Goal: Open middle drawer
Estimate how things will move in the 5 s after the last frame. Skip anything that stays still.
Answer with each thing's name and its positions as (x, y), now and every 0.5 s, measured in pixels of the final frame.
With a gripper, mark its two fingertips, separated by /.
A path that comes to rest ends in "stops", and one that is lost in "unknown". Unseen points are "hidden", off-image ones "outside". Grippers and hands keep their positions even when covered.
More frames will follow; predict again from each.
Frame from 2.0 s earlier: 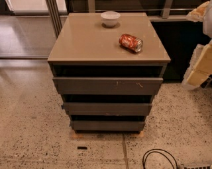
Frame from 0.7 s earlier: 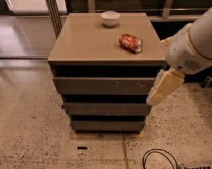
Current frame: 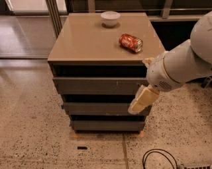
robot gripper: (143, 61)/(131, 112) (142, 65)/(130, 116) (136, 80)/(123, 128) (131, 94)/(116, 138) (128, 102)/(110, 140) (128, 104)/(110, 141) (132, 108)/(113, 142) (131, 109)/(111, 138) (129, 107)/(110, 134) (126, 105)/(109, 130) (120, 104)/(106, 129)

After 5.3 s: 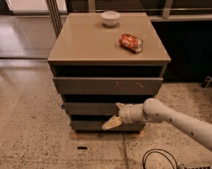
robot gripper: (116, 103)/(103, 128) (117, 104)/(103, 128) (116, 103)/(101, 126) (118, 103)/(101, 123) (116, 103)/(99, 123) (115, 103)/(100, 124) (113, 104)/(100, 124) (112, 102)/(99, 125) (113, 99)/(101, 125) (115, 98)/(102, 125) (112, 99)/(100, 125)

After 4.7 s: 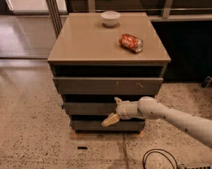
robot gripper: (115, 98)/(103, 125) (112, 100)/(100, 125) (113, 103)/(99, 125) (114, 101)/(100, 123) (116, 98)/(101, 121) (113, 99)/(99, 121) (111, 99)/(97, 121) (109, 99)/(96, 120) (109, 102)/(96, 123) (109, 105)/(97, 127) (108, 107)/(96, 129)

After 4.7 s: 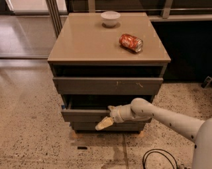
gray drawer: (107, 110) (107, 110) (107, 111) (107, 112) (107, 112) (107, 116) (107, 118) (107, 119) (108, 120) stops
robot gripper: (109, 107)/(97, 128) (108, 107)/(96, 130) (107, 109)/(95, 132) (107, 110)/(95, 134) (106, 111)/(94, 135) (106, 118)/(95, 143) (105, 122)/(95, 148) (105, 124)/(95, 151) (104, 127)/(95, 153) (104, 128)/(95, 155) (104, 129)/(94, 157)

